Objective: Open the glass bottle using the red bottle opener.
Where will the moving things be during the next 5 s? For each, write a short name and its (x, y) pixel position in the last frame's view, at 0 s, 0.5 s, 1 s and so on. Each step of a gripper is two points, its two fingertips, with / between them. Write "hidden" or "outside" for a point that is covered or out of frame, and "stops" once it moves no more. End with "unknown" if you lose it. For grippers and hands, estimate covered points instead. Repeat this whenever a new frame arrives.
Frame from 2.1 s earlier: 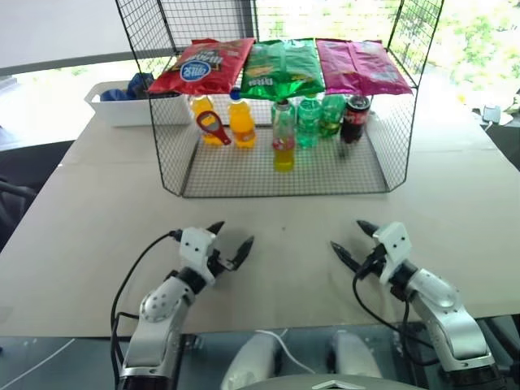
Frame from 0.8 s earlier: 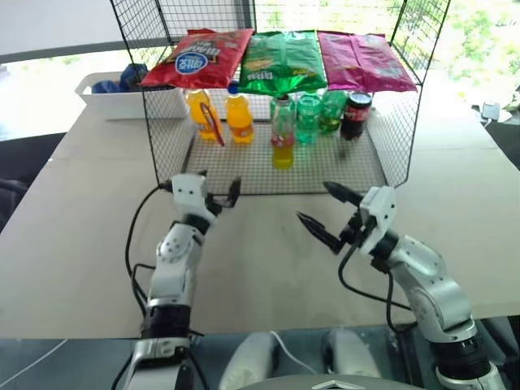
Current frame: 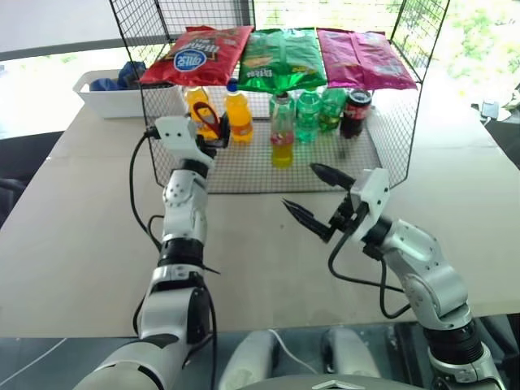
red bottle opener: (210, 120) (208, 118) (208, 121) (219, 126) (251, 148) (287, 180) (302, 200) (313, 201) (334, 191) (339, 183) (343, 175)
left gripper: (189, 115)/(225, 113) (200, 114)/(219, 114) (207, 115)/(214, 114) (221, 117)/(227, 116) (259, 139)/(264, 139) (299, 172)/(303, 174) (316, 194)/(320, 197) (306, 186)/(313, 189) (285, 156)/(297, 159) (278, 148)/(297, 151) (270, 140)/(297, 144)
right gripper: (310, 164)/(282, 199) (310, 162)/(282, 197) (310, 163)/(281, 197) (311, 165)/(283, 199) (306, 191)/(282, 219) (295, 218)/(279, 238) (287, 227)/(280, 237) (298, 227)/(294, 231) (321, 210)/(317, 214) (329, 198)/(325, 202) (337, 187)/(332, 190)

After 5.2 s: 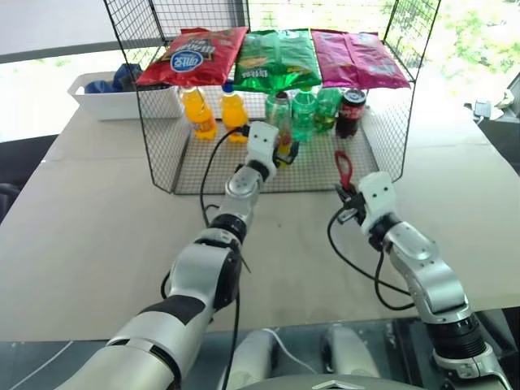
red bottle opener: (345, 172) (344, 171) (363, 156) (374, 148) (372, 147) (369, 149) (365, 151) (357, 151) (327, 156) (298, 161) (293, 160)
glass bottle of yellow drink: (280, 132) (282, 132) (277, 149) (276, 183) (275, 194) (278, 194) stops
red metal bottle cap: (281, 95) (282, 94) (274, 115) (272, 148) (273, 160) (278, 160) (284, 159) (289, 156) (285, 158) stops
left gripper: (267, 137)/(297, 141) (271, 134)/(295, 137) (266, 150)/(294, 155) (266, 175)/(295, 192) (265, 182)/(294, 207) (271, 175)/(296, 197) (278, 166)/(298, 183) (282, 158)/(298, 169) (279, 160)/(296, 171) stops
right gripper: (340, 182)/(336, 185) (339, 181)/(335, 184) (360, 169)/(354, 171) (369, 160)/(363, 162) (368, 158)/(361, 161) (364, 160)/(358, 162) (361, 161)/(354, 164) (353, 160)/(347, 163) (330, 158)/(325, 163) (308, 156)/(303, 162) (305, 151)/(301, 157)

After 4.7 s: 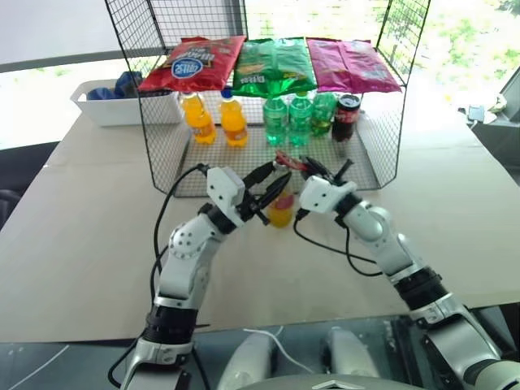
red bottle opener: (292, 163) (294, 159) (295, 156) (297, 153) (298, 152) stops
glass bottle of yellow drink: (281, 194) (282, 193) (284, 192) (286, 191) (287, 189) (289, 186) (290, 184) (289, 183) (290, 182) stops
red metal bottle cap: (281, 160) (282, 158) (284, 157) (285, 156) (287, 155) (290, 152) stops
left gripper: (275, 162)/(292, 172) (276, 160)/(292, 171) (276, 159)/(293, 170) (277, 158)/(295, 169) (279, 158)/(296, 169) (282, 157)/(299, 168) (284, 156)/(305, 171) (280, 156)/(308, 178) (277, 155)/(313, 178) (279, 156)/(313, 174) (282, 156)/(313, 170)
right gripper: (304, 156)/(300, 162) (305, 149)/(302, 155) (306, 141)/(305, 147) (307, 136)/(307, 142) stops

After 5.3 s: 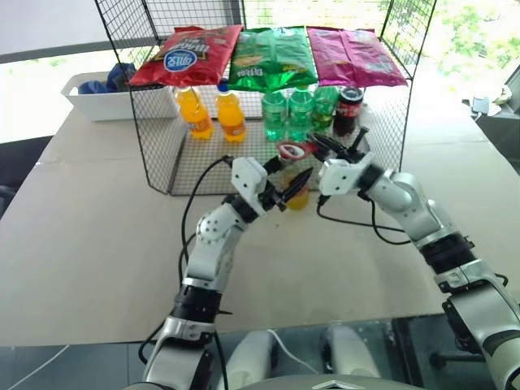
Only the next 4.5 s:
red bottle opener: (299, 149) (300, 148) (302, 149) (305, 154) (307, 153) (306, 150) (300, 145) (306, 132) (326, 133) (324, 148)
red metal bottle cap: (288, 150) (288, 148) (290, 149) (294, 153) (297, 152) (296, 149) (295, 152) (297, 151) hidden (269, 263)
left gripper: (283, 156)/(313, 167) (284, 154)/(313, 166) (286, 154)/(312, 167) (288, 157)/(312, 170) (291, 155)/(314, 167) (290, 153)/(313, 167) (288, 156)/(317, 167) (292, 151)/(316, 164) (291, 152)/(313, 165) (284, 158)/(317, 185)
right gripper: (310, 133)/(307, 139) (310, 132)/(307, 137) (311, 134)/(308, 140) (313, 141)/(310, 147) (315, 141)/(312, 147) (316, 138)/(313, 144) (310, 113)/(308, 119) (317, 105)/(314, 111) (328, 141)/(323, 145) (321, 164)/(314, 167)

